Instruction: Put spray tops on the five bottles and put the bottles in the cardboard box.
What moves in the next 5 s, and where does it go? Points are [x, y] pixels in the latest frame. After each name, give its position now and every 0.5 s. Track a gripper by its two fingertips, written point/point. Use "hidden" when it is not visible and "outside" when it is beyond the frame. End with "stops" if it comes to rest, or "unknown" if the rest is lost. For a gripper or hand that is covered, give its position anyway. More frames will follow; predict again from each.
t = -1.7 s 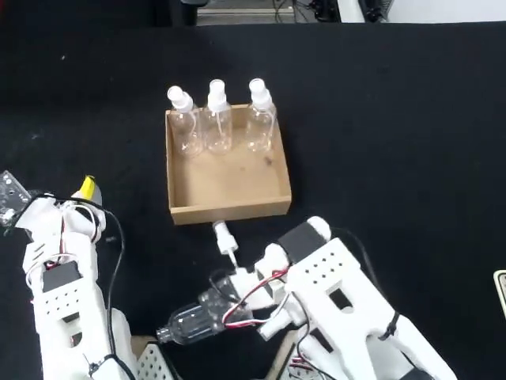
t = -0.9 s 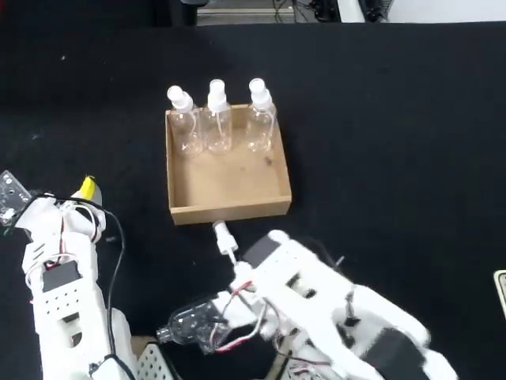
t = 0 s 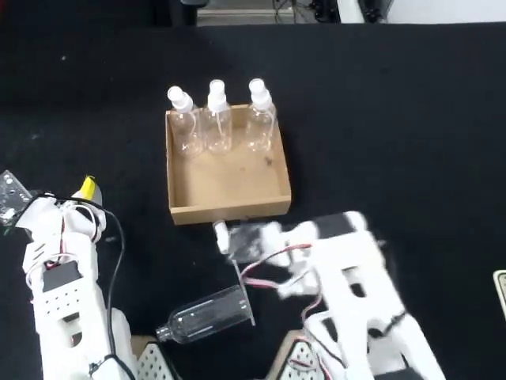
clear plastic bottle: hidden hidden hidden hidden hidden hidden [45, 229] [51, 231] [59, 225] [64, 219] [57, 216]
left gripper: [90, 177]/[66, 207] [91, 176]/[67, 207] [92, 176]/[67, 207] [90, 172]/[64, 204] [87, 167]/[60, 201] [87, 163]/[55, 196] [38, 211]/[17, 222] [44, 250]/[24, 247] [64, 231]/[36, 232] [77, 217]/[45, 219] [66, 225]/[43, 213]
right gripper: [291, 277]/[302, 268] [341, 256]/[352, 247] [390, 235]/[403, 227] [399, 211]/[413, 205] [397, 186]/[413, 183] [383, 168]/[400, 166] [361, 193]/[378, 190] [357, 198]/[375, 195] stops

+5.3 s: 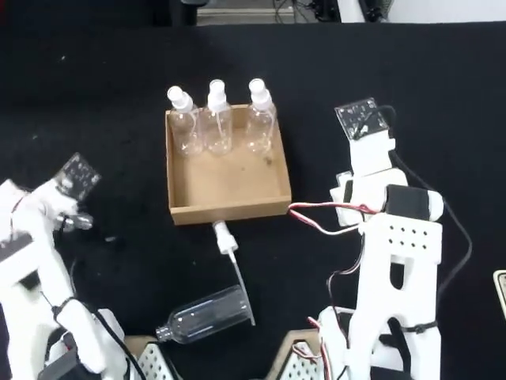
clear plastic bottle: [53, 214] [47, 204] [53, 207] [53, 208] [57, 220] [55, 226] [48, 220] [46, 217] [45, 216] [46, 217] [56, 223]
left gripper: [60, 230]/[41, 209] [68, 237]/[49, 211] [38, 210]/[22, 201] [25, 187]/[5, 200] [30, 206]/[4, 218] [25, 223]/[2, 224] [39, 217]/[15, 208] [50, 229]/[23, 207] [53, 232]/[24, 208] [61, 238]/[27, 210] [65, 245]/[35, 218]

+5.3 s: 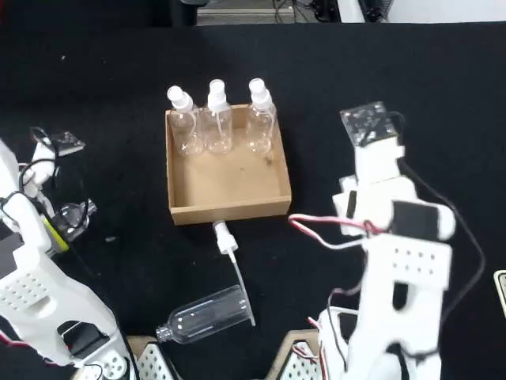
clear plastic bottle: [64, 228] [87, 223] [106, 216] [121, 206] [129, 193] [133, 181] [158, 186] [160, 179] [157, 169] [160, 163] [169, 160]
white spray top: hidden hidden [310, 132] [295, 104] [282, 87] [276, 83] [265, 71] [242, 68] [217, 68] [211, 70] [217, 74]
left gripper: [67, 249]/[41, 224] [94, 243]/[69, 219] [118, 233]/[92, 211] [135, 217]/[107, 199] [149, 200]/[115, 186] [152, 187]/[115, 174] [173, 195]/[139, 180] [179, 185]/[143, 173] [180, 169]/[140, 161] [186, 160]/[143, 154] [195, 156]/[150, 150]
right gripper: [353, 198]/[373, 195] [318, 163]/[346, 156] [290, 130]/[323, 120] [274, 100]/[310, 88] [258, 80]/[297, 67] [251, 73]/[294, 64] [241, 58]/[284, 52] [218, 56]/[262, 49] [192, 58]/[236, 50] [185, 62]/[231, 51] [190, 67]/[238, 54]

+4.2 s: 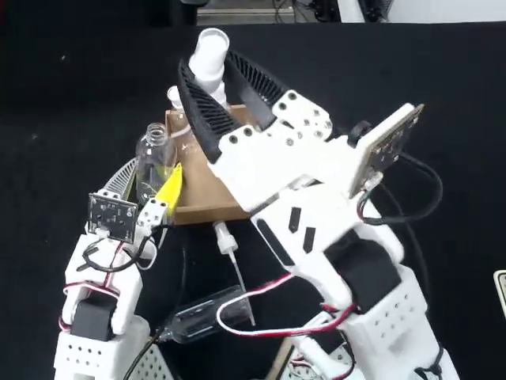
clear plastic bottle: [155, 165] [164, 162] [172, 159] [179, 157] [179, 157] [179, 157] [179, 157] [179, 158] [176, 161] [149, 166] [49, 161]
white spray top: [207, 68] [213, 72] [220, 75] [217, 81] [179, 96] [150, 109] [162, 121] [177, 132] [174, 132] [145, 132] [17, 137]
left gripper: [180, 163]/[138, 157] [190, 159]/[145, 153] [199, 154]/[152, 148] [206, 150]/[158, 145] [206, 150]/[158, 145] [206, 150]/[158, 145] [206, 150]/[158, 145] [206, 150]/[158, 145] [202, 154]/[157, 148] [173, 159]/[134, 154] [67, 145]/[31, 162]
right gripper: [182, 59]/[226, 50] [187, 64]/[233, 52] [192, 68]/[241, 54] [189, 76]/[237, 59] [154, 94]/[190, 72] [127, 110]/[153, 84] [138, 118]/[166, 88] [179, 124]/[206, 96] [256, 132]/[273, 126] [316, 157]/[333, 155] [304, 173]/[324, 169]

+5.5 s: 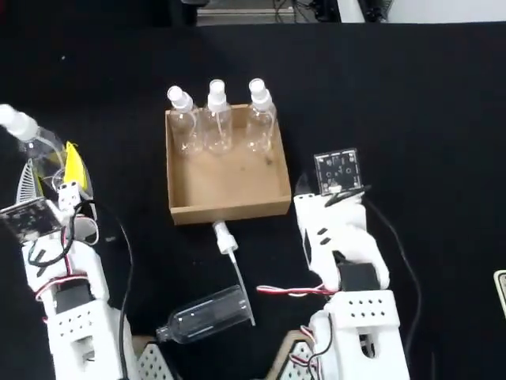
left gripper: [68, 142]/[31, 158] [42, 160]/[19, 181] [16, 179]/[7, 204] [0, 184]/[0, 211] [0, 186]/[0, 213] [0, 188]/[0, 216] [0, 183]/[0, 211] [0, 175]/[0, 203] [0, 177]/[0, 206] [1, 177]/[0, 208] [4, 175]/[0, 210]

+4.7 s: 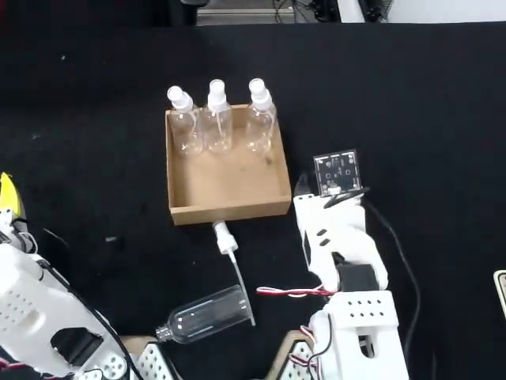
clear plastic bottle: hidden hidden hidden hidden hidden hidden [57, 161] [118, 154] [156, 156] [169, 163] [173, 168]
white spray top: hidden hidden hidden hidden hidden hidden [28, 138] [95, 131] [131, 125] [147, 127] [153, 135]
left gripper: [4, 173]/[0, 209] [5, 177]/[0, 210] [5, 178]/[0, 211] [0, 172]/[0, 202] [0, 187]/[0, 212] [31, 162]/[10, 183] [61, 136]/[20, 154] [135, 126]/[84, 136] [173, 127]/[124, 132] [189, 135]/[142, 137] [194, 145]/[147, 143]

